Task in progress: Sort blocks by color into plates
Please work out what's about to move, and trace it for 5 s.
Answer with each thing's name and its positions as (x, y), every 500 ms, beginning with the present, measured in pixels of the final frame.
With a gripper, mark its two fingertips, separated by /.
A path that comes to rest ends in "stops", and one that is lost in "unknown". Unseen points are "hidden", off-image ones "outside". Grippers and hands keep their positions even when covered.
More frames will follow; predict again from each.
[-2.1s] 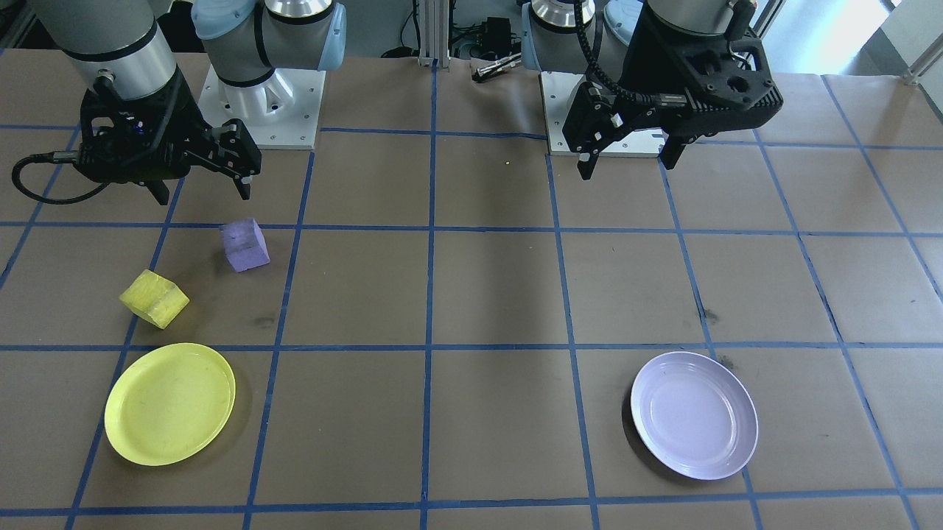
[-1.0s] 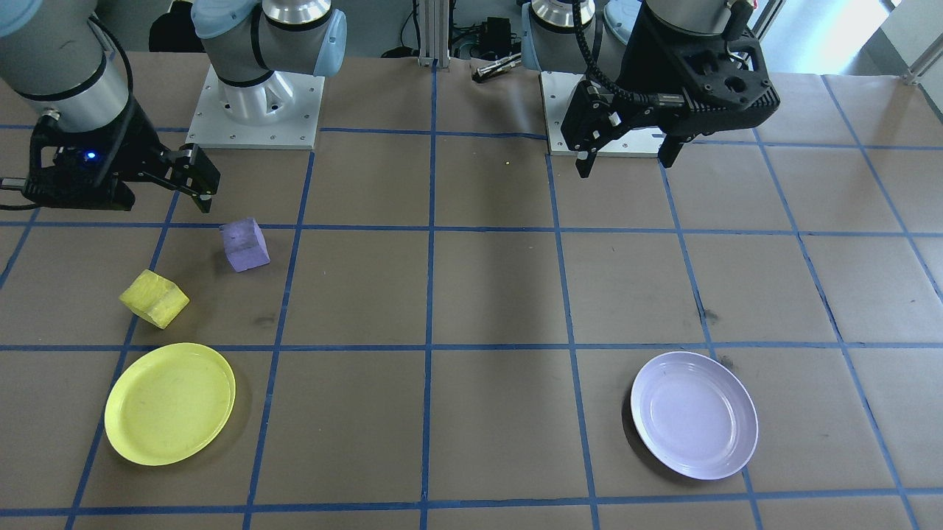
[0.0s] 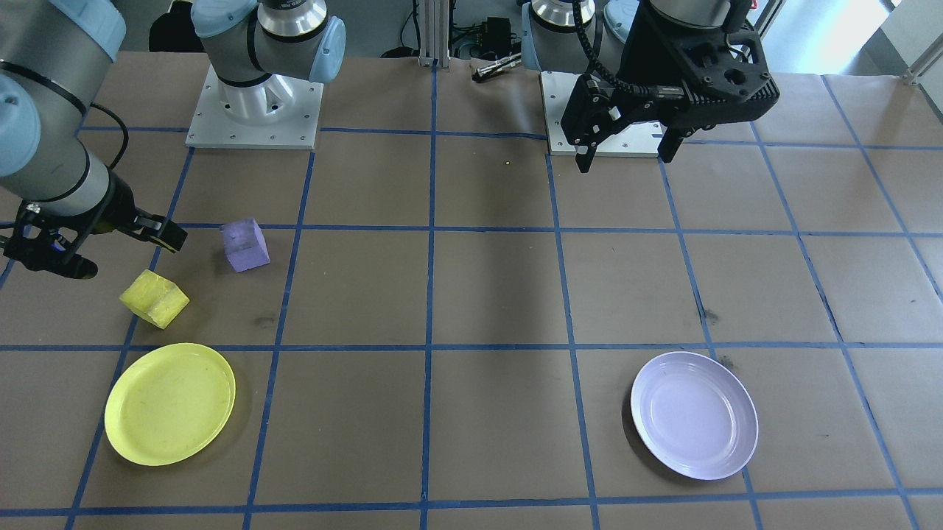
yellow block: (153, 299) (153, 299) (153, 299) (153, 299) (152, 300) (151, 301) (149, 308) (143, 350) (139, 387) (152, 393) (164, 399)
robot's right gripper: (164, 264)/(108, 243) (165, 285)/(111, 266) (169, 291)/(117, 272) (170, 296)/(120, 276) (176, 301)/(142, 288) (152, 310)/(152, 310) (142, 309)/(142, 309) (124, 335)/(124, 335) (156, 404)/(121, 402) (194, 396)/(136, 393) (207, 333)/(146, 336)

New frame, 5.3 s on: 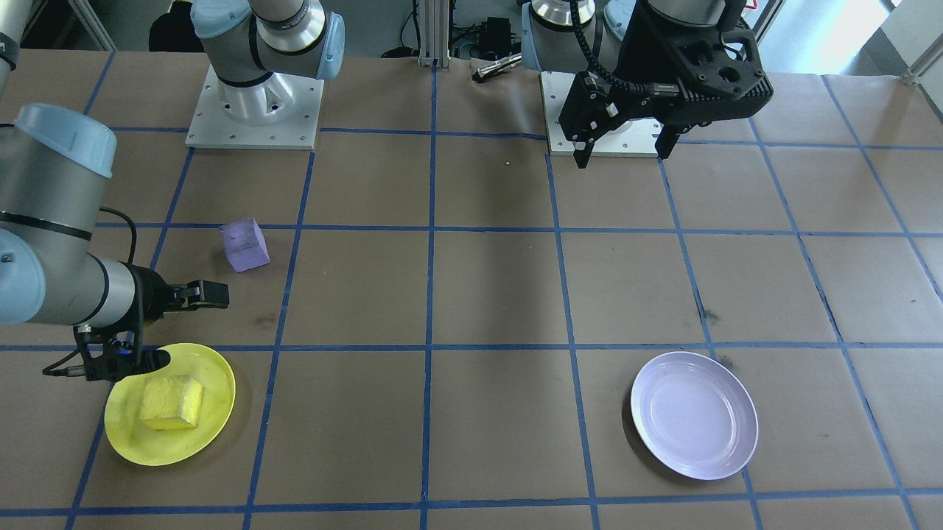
purple block: (245, 244) (245, 244) (245, 244) (245, 244) (245, 244) (246, 244) (247, 244) (297, 244) (355, 246) (418, 262) (482, 279)
robot's left gripper: (659, 152)/(583, 160) (659, 151)/(583, 160) (660, 150)/(584, 159) (660, 146)/(584, 155) (662, 143)/(586, 150) (662, 142)/(586, 150) (662, 143)/(586, 150) (662, 143)/(586, 151) (670, 140)/(593, 145) (685, 135)/(605, 135) (703, 133)/(624, 134)
robot's right gripper: (229, 295)/(170, 306) (255, 250)/(200, 264) (264, 241)/(212, 255) (259, 234)/(207, 250) (263, 232)/(212, 247) (248, 240)/(240, 243) (248, 242)/(248, 242) (265, 232)/(265, 232) (368, 237)/(368, 237) (474, 264)/(474, 264) (536, 263)/(485, 265)

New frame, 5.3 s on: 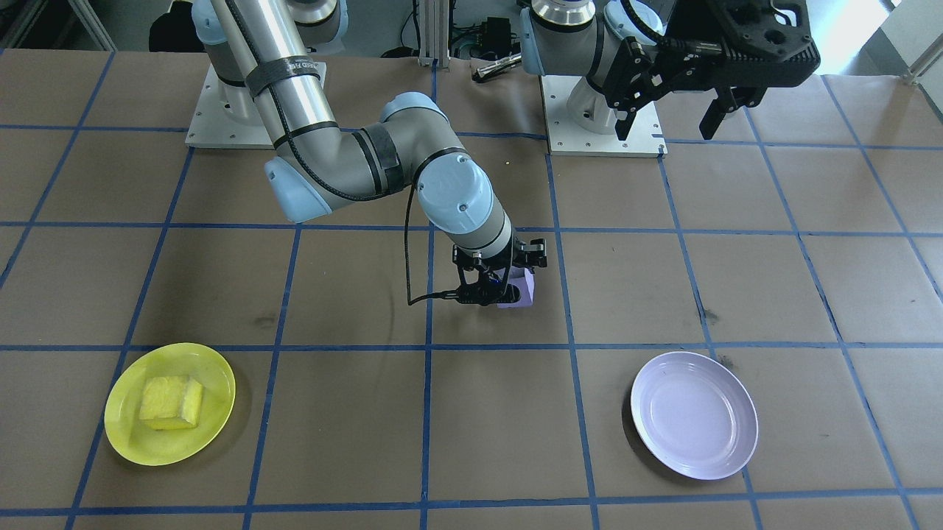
purple block: (514, 287) (527, 300) (530, 303) (530, 303) (530, 303) (530, 303) (530, 303) (530, 303) (530, 303) (539, 298) (611, 321)
robot's left gripper: (703, 133)/(624, 134) (703, 133)/(624, 134) (691, 162)/(614, 160) (644, 231)/(575, 228) (599, 270)/(539, 265) (577, 294)/(523, 288) (569, 296)/(518, 290) (563, 297)/(513, 291) (535, 298)/(532, 297) (541, 291)/(541, 291) (601, 289)/(601, 289)
robot's right gripper: (539, 267)/(487, 269) (534, 273)/(480, 274) (447, 280)/(389, 288) (279, 275)/(214, 290) (227, 220)/(151, 229) (224, 201)/(147, 205) stops

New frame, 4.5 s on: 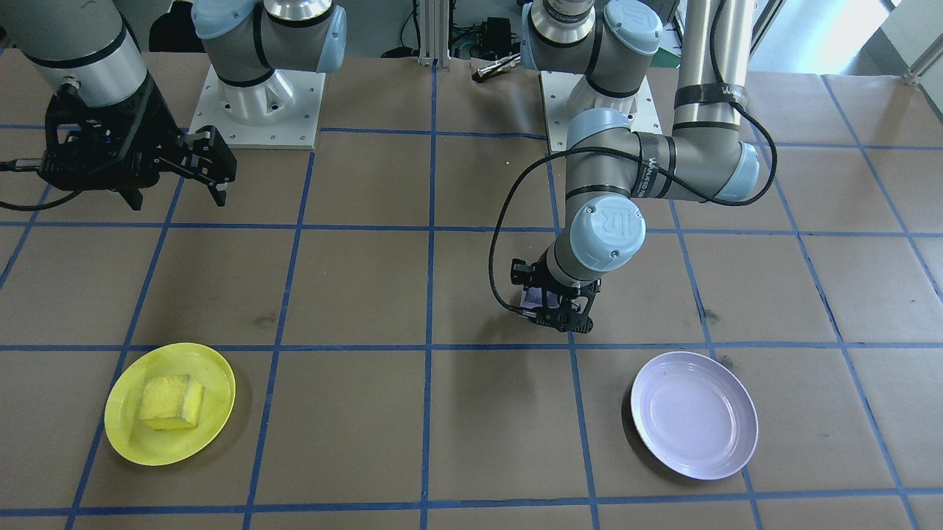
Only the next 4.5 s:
purple block: (539, 297) (614, 322) (672, 348) (689, 377) (698, 395) (691, 393) (685, 390) stops
robot's left gripper: (543, 289)/(543, 289) (605, 290)/(605, 290) (684, 346)/(683, 346) (695, 374)/(685, 373) (712, 392)/(674, 390) (717, 396)/(673, 393) (723, 388)/(678, 387) (695, 330)/(644, 333) (617, 209)/(560, 217) (625, 149)/(554, 158)

